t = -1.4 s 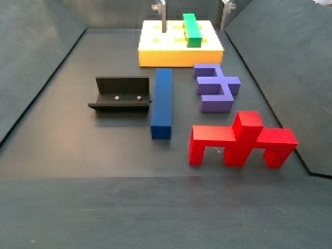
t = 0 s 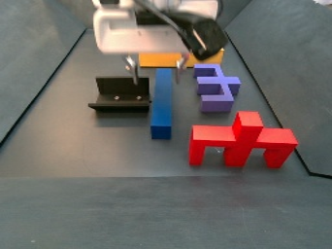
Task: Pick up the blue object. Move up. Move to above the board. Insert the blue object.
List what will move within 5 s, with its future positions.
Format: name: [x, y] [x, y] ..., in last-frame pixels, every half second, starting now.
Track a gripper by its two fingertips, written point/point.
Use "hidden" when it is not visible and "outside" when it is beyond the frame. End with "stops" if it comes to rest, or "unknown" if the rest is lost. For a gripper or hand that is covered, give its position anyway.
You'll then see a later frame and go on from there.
long blue block: [162, 102] [162, 102] [165, 102] [167, 103] [168, 104] [168, 103] [167, 82] [169, 26] hidden hidden hidden
gripper: [137, 80]/[175, 80] [148, 91]/[185, 91] [148, 95]/[184, 94] [159, 95]/[175, 95] [158, 96]/[175, 96] [158, 97]/[174, 97] [157, 81]/[175, 81] [156, 16]/[179, 17] outside outside outside

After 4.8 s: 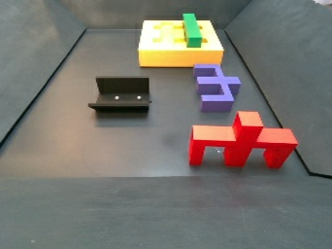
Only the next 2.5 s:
long blue block: hidden hidden hidden [170, 11] [170, 21] [168, 29]
gripper: outside outside outside outside [163, 16]/[176, 16] [161, 23]/[173, 22]

